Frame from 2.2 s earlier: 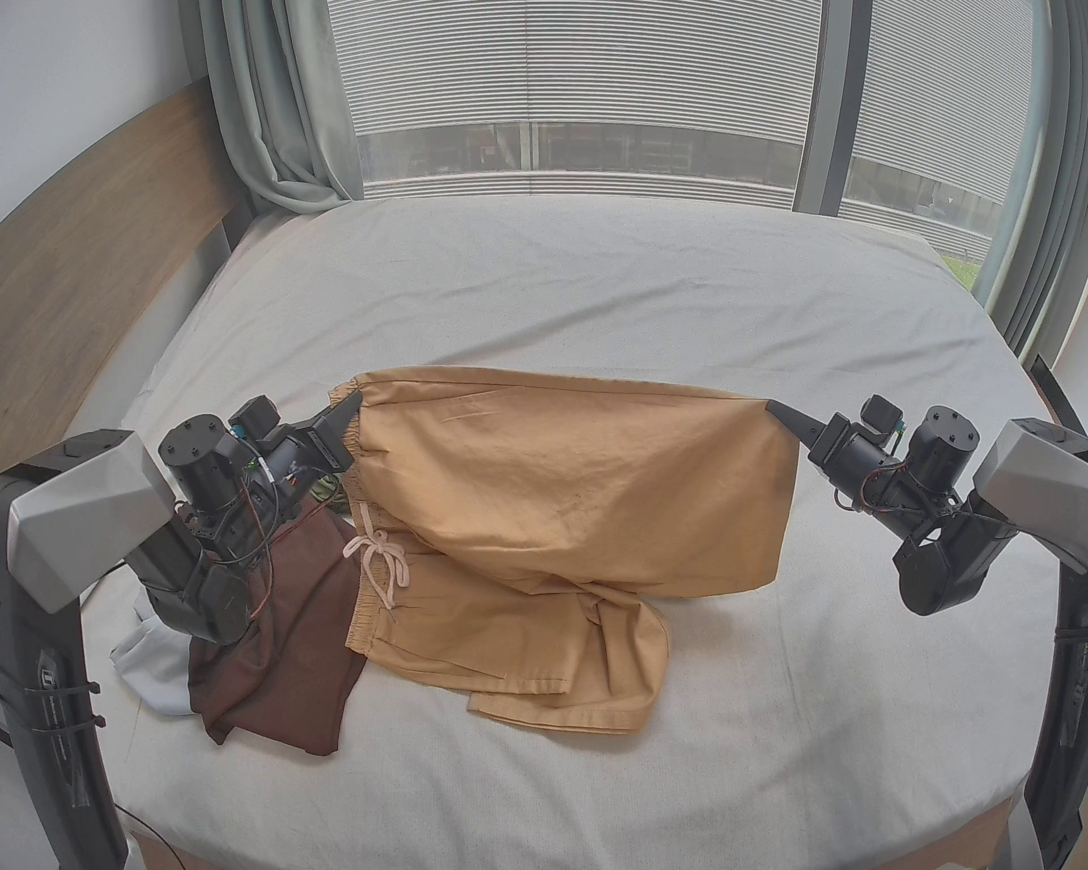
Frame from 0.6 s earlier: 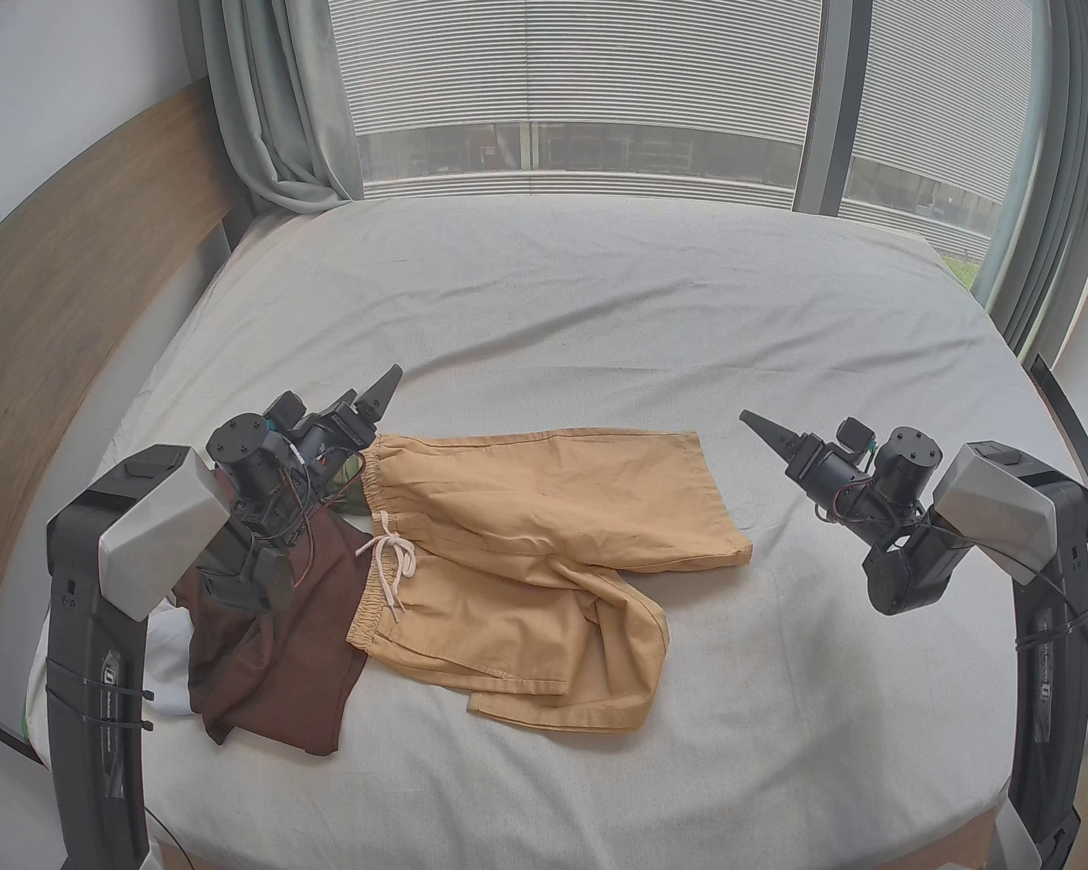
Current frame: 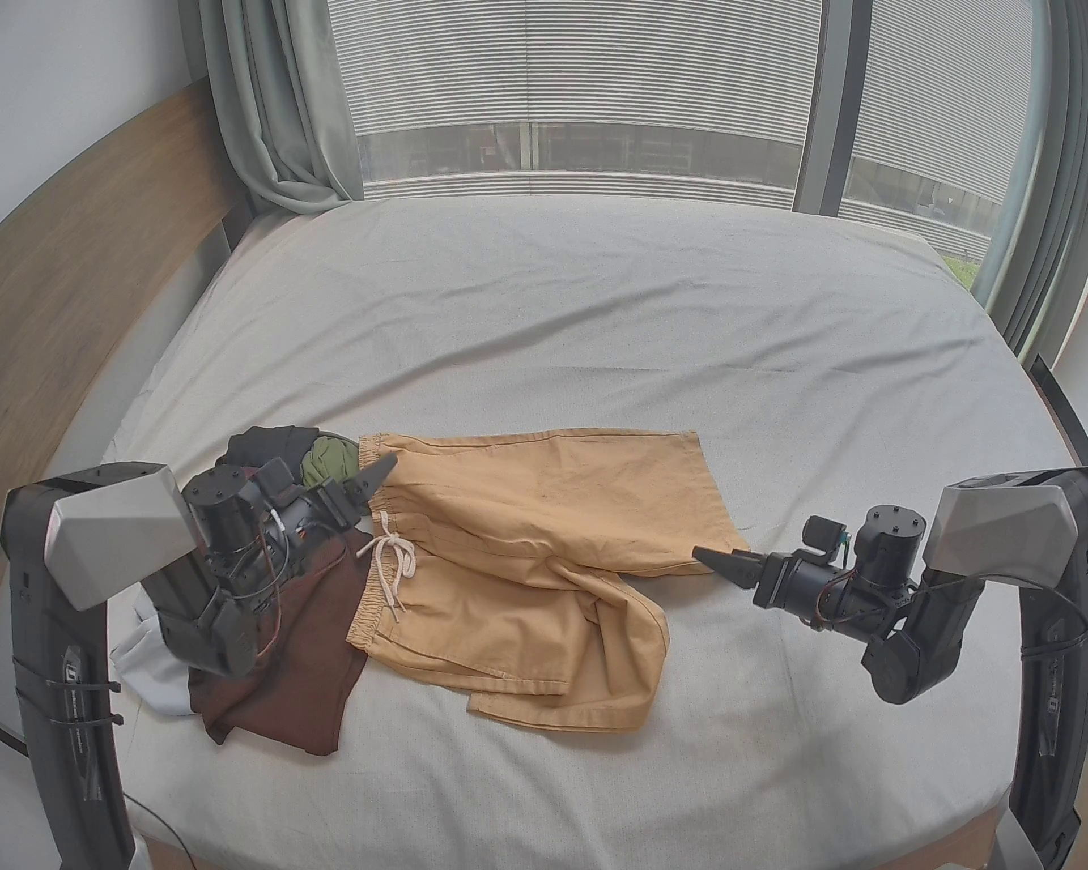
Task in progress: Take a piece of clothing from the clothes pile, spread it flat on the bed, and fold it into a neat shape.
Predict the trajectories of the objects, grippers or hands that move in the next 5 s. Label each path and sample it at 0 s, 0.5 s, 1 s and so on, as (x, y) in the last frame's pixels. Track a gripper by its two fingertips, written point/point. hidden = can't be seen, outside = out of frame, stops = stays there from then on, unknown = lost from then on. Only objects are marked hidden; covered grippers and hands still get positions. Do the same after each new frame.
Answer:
robot's left gripper: (345, 477)/(390, 455) (320, 505)/(372, 504) (321, 506)/(373, 505) (324, 509)/(376, 508) (326, 513)/(378, 512) (327, 515)/(379, 514) stops
robot's right gripper: (698, 546)/(736, 548) (669, 650)/(713, 632) (643, 678)/(687, 657) (637, 688)/(673, 670) (655, 662)/(657, 660) (676, 621)/(678, 620) (709, 589)/(711, 589) (723, 572)/(727, 571) (705, 607)/(749, 602) (687, 621)/(728, 625) (684, 590)/(721, 598)

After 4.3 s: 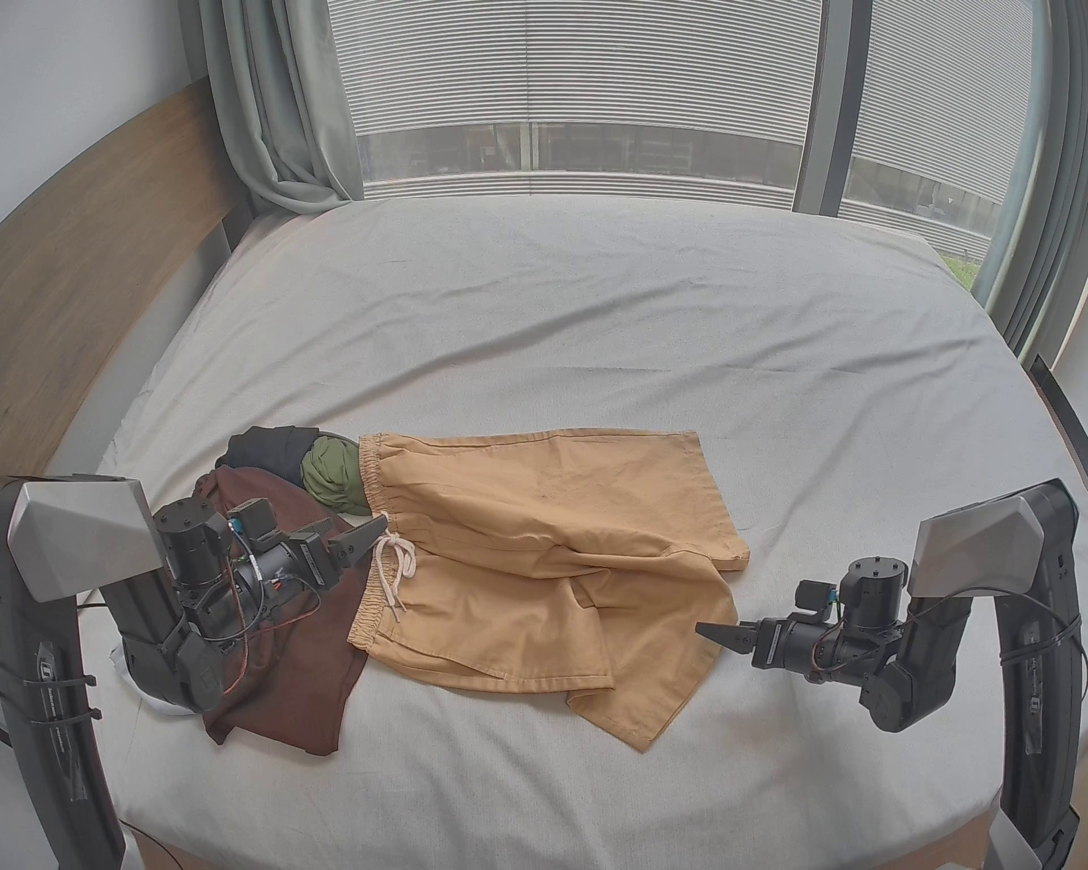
robot's left gripper: (331, 520)/(383, 519) (331, 520)/(383, 519) (331, 520)/(383, 519) (332, 522)/(383, 521) (332, 522)/(383, 521) (332, 522)/(384, 522) (332, 522)/(383, 522) (331, 522)/(382, 522) (331, 525)/(383, 524) (332, 542)/(383, 541) (336, 583)/(386, 580)
robot's right gripper: (700, 623)/(743, 623) (678, 613)/(717, 619) (701, 553)/(736, 566) (717, 544)/(751, 558) (724, 568)/(760, 577) (706, 623)/(747, 626) (671, 650)/(711, 649) (701, 645)/(703, 645) (742, 626)/(744, 626) (739, 616)/(753, 619) (722, 605)/(763, 613)

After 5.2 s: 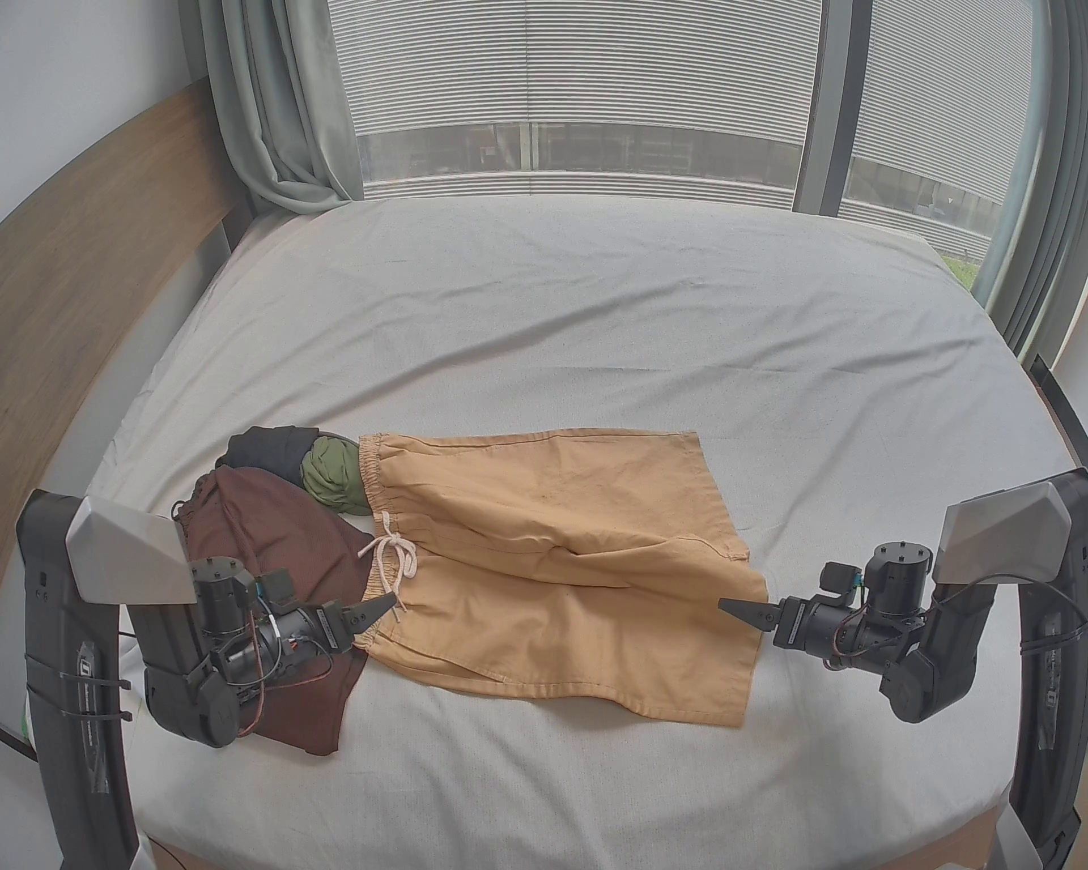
robot's left gripper: (342, 599)/(392, 595) (356, 626)/(405, 621) (362, 627)/(409, 621) (382, 625)/(385, 624) (380, 624)/(388, 623) (352, 621)/(401, 610) (372, 616)/(376, 615) (374, 617)/(378, 616) (375, 617)/(379, 616) (375, 616)/(379, 615) (371, 651)/(375, 650)
robot's right gripper: (723, 599)/(764, 606) (722, 599)/(763, 606) (722, 600)/(762, 607) (716, 633)/(759, 633) (709, 653)/(753, 651) (708, 660)/(753, 656) (708, 669)/(753, 663) (697, 701)/(743, 692) (698, 710)/(737, 703) (719, 707)/(722, 707) (737, 720)/(740, 719)

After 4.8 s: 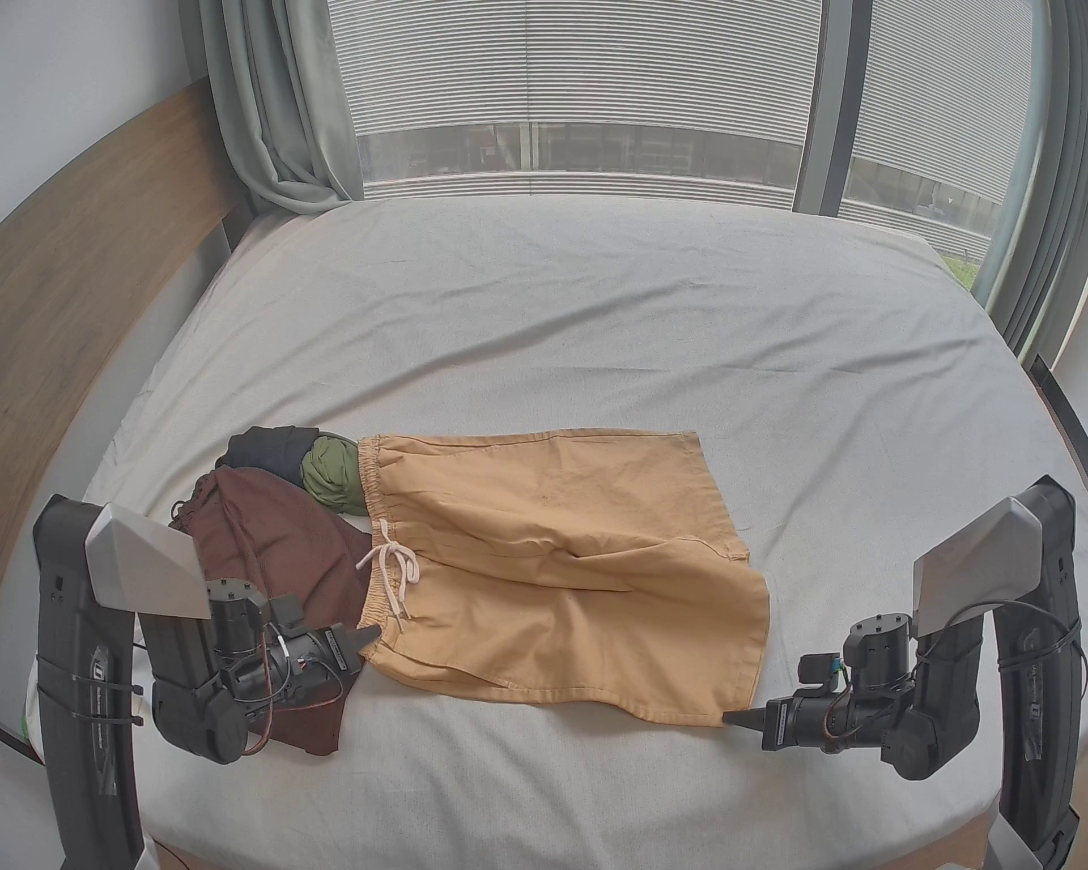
tan drawstring shorts: (561, 573) (563, 595) (564, 617) (564, 618) (563, 621) (563, 622) (563, 625) (563, 624) (560, 608) (558, 595) (555, 579)
robot's left gripper: (375, 629)/(378, 628) (355, 677)/(359, 677) (346, 696)/(350, 696) (349, 706)/(353, 706) (352, 708)/(356, 709) (352, 708)/(356, 708) (353, 714)/(357, 714) (349, 727)/(354, 727) (358, 689)/(362, 688) (356, 639)/(360, 638) (350, 614)/(354, 612)
robot's right gripper: (727, 713)/(729, 713) (754, 748)/(757, 747) (765, 757)/(768, 756) (767, 760)/(770, 759) (740, 769)/(787, 754) (739, 762)/(775, 752) (762, 767)/(764, 766) (765, 762)/(768, 761) (773, 712)/(775, 711) (784, 647)/(786, 647) (787, 613)/(789, 613)

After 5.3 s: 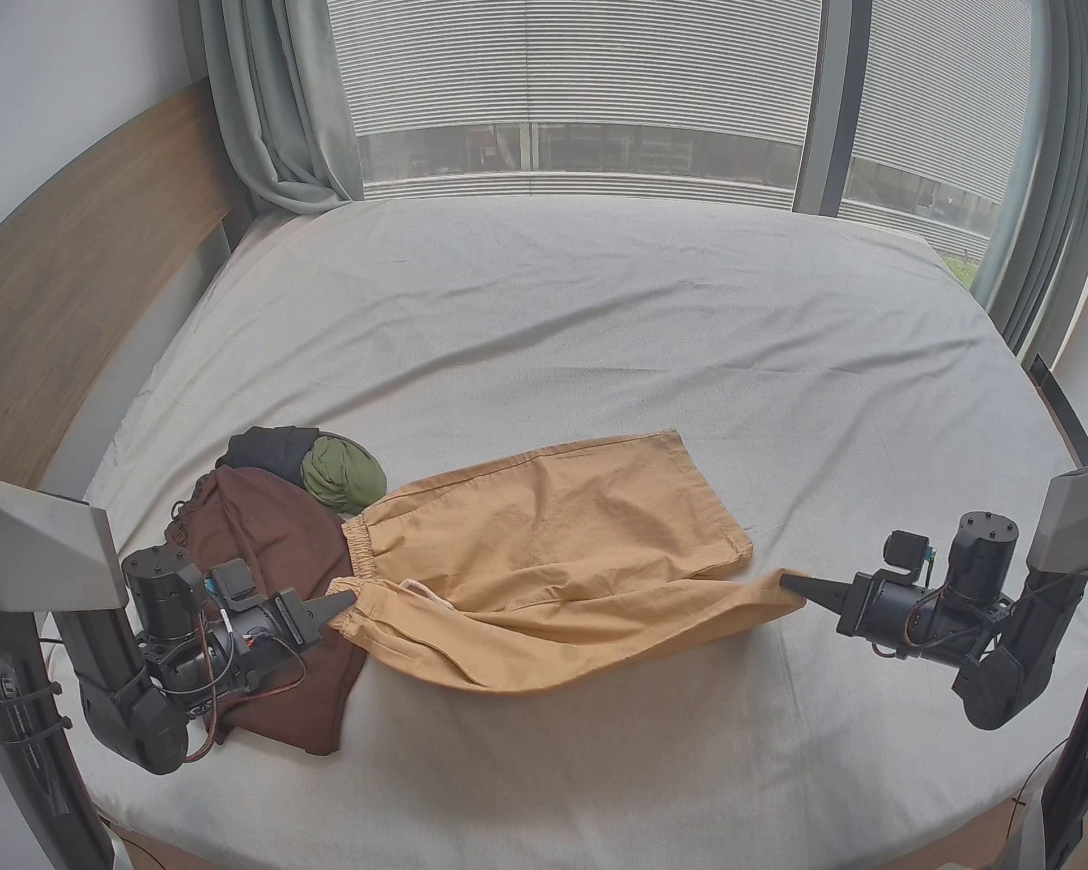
tan drawstring shorts: (552, 568) (558, 557) (563, 546) (567, 536) (564, 530) (561, 528) (560, 528) (557, 526) (554, 525) stops
robot's left gripper: (347, 596)/(351, 594) (343, 573)/(346, 571) (339, 558)/(342, 555) (331, 540)/(334, 536) (328, 537)/(331, 533) (325, 529)/(328, 525) (329, 527)/(332, 523) (337, 509)/(339, 505) (335, 509)/(338, 505) (315, 524)/(347, 478) (309, 512)/(341, 463)
robot's right gripper: (786, 575)/(787, 576) (778, 516)/(780, 517) (769, 464)/(771, 465) (756, 428)/(758, 429) (734, 405)/(736, 406) (730, 410)/(732, 411) (722, 409)/(724, 411) (712, 410)/(713, 411) (705, 409)/(707, 410) (684, 389)/(720, 412) (679, 404)/(720, 431)

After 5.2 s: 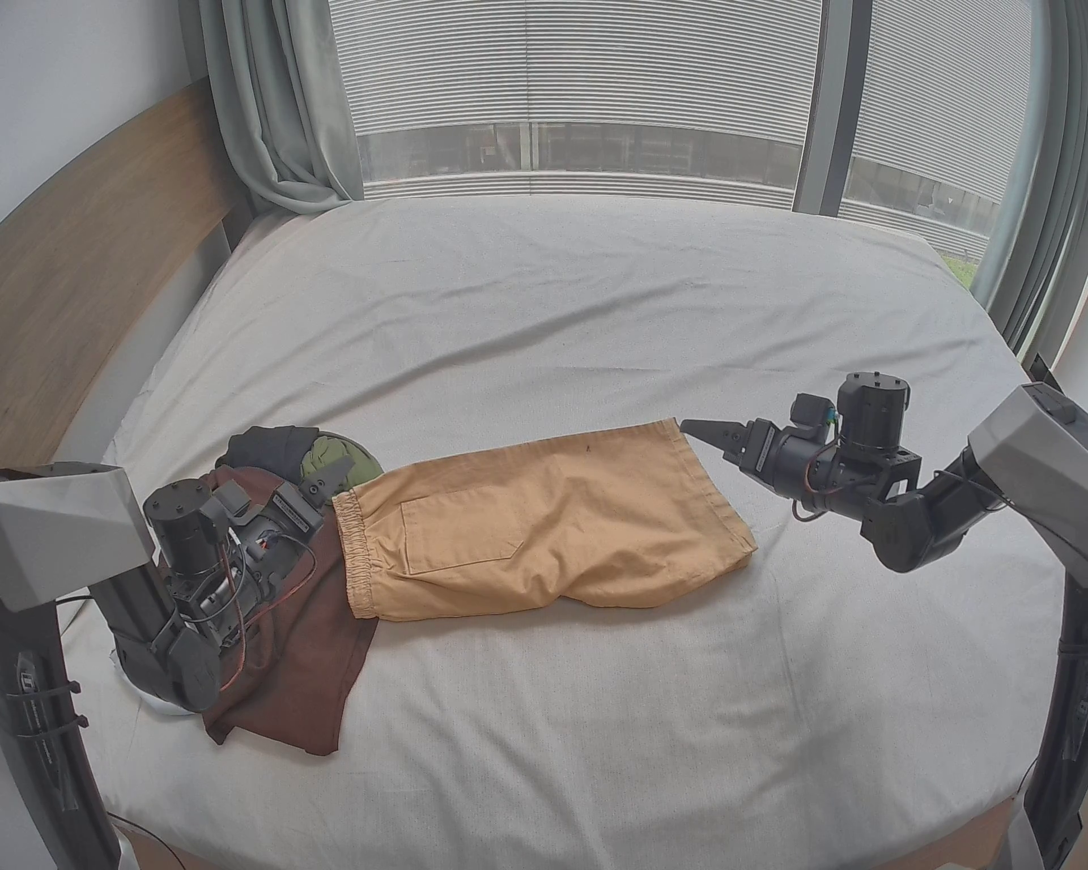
tan drawstring shorts: (547, 527) (547, 527) (547, 527) (547, 527) (547, 527) (547, 527) (547, 527) (547, 527) (549, 528) (563, 549) (605, 592)
robot's left gripper: (317, 509)/(350, 461) (331, 523)/(381, 493) (330, 528)/(384, 503) (309, 529)/(371, 518) (309, 534)/(372, 523) stops
robot's right gripper: (686, 424)/(728, 451) (716, 476)/(753, 493) (716, 512)/(753, 529) (698, 540)/(737, 554) (692, 562)/(732, 577) (684, 566)/(726, 582) (674, 536)/(709, 562) (665, 525)/(697, 553) (679, 545)/(681, 548) (695, 572)/(697, 573) (746, 634)/(749, 635)

